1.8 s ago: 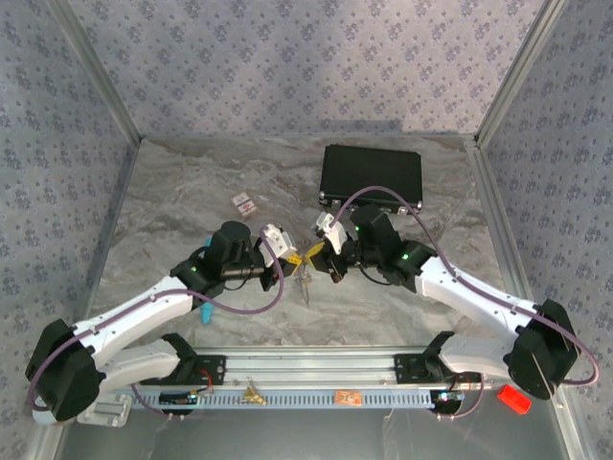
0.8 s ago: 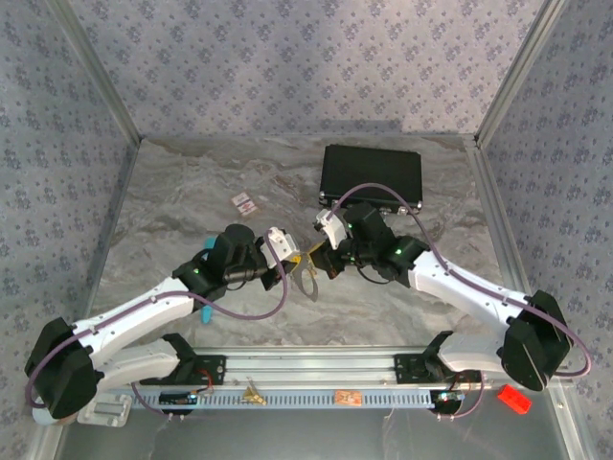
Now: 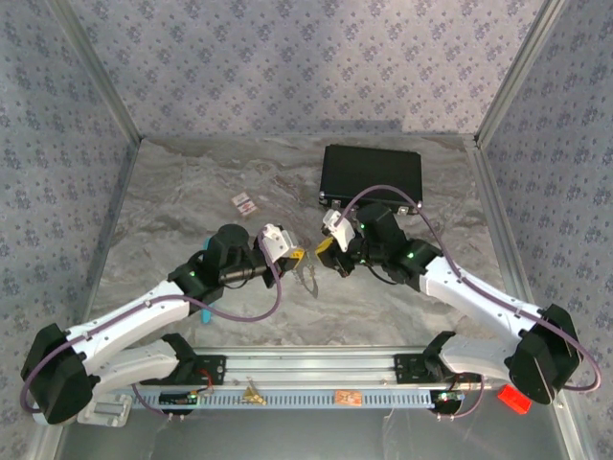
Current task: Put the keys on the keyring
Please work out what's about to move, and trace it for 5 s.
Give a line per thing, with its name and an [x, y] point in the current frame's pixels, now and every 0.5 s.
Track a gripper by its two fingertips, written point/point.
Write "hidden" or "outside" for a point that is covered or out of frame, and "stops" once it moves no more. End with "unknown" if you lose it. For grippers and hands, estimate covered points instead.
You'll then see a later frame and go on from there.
large metal keyring plate: [306, 268] [304, 271] [305, 276] stops
yellow-headed key: [311, 270] [310, 276] [311, 280] [310, 284] [310, 285] [312, 283] [310, 286] stops
robot's left gripper: [302, 253]/[302, 253] [299, 260]/[299, 260] [300, 262]/[300, 262] [301, 264]/[301, 264] [303, 266]/[303, 266] stops
robot's right gripper: [316, 253]/[318, 251] [317, 262]/[319, 250] [310, 265]/[310, 255] [310, 264]/[310, 264] [311, 271]/[311, 260] [308, 269]/[308, 261] [307, 266]/[307, 266] [308, 266]/[308, 266] [311, 266]/[311, 255] [308, 269]/[308, 261] [310, 266]/[310, 266]

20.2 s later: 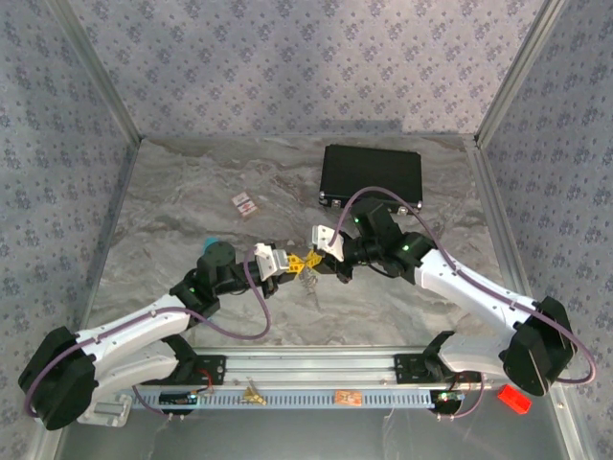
robot's right gripper: [307, 264]/[307, 264] [307, 267]/[307, 267] [310, 269]/[311, 259] [311, 268]/[311, 264] [308, 270]/[308, 264] [317, 278]/[319, 266] [307, 279]/[310, 266] [313, 281]/[316, 267] [319, 278]/[323, 266] [312, 280]/[315, 266] [305, 278]/[308, 266]

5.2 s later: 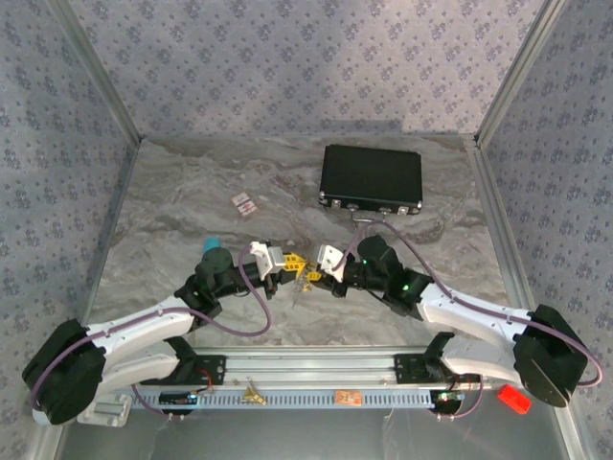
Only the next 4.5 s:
large metal keyring plate: [300, 274] [305, 274] [310, 272] [302, 266] [281, 270] [268, 288] [287, 295] [296, 294] stops
green-headed key: [309, 272] [314, 271] [317, 267] [303, 260] [283, 258] [289, 271] [326, 282] [343, 277] stops
yellow-headed key: [306, 286] [313, 283] [316, 280] [304, 272] [285, 270] [287, 287] [314, 301] stops
robot's left gripper: [305, 263]/[305, 263] [304, 263]/[304, 263] [305, 264]/[305, 264] [285, 237]/[300, 262] [201, 207]/[234, 211] [188, 212]/[222, 212] [189, 220]/[222, 219] [170, 222]/[202, 219] [174, 224]/[204, 223] [168, 220]/[201, 216]
robot's right gripper: [306, 274]/[308, 266] [314, 268]/[314, 267] [314, 259]/[314, 259] [316, 256]/[316, 256] [266, 261]/[266, 261] [292, 265]/[292, 265] [339, 283]/[339, 275] [376, 230]/[390, 220] [408, 227]/[420, 225] [407, 224]/[423, 222]

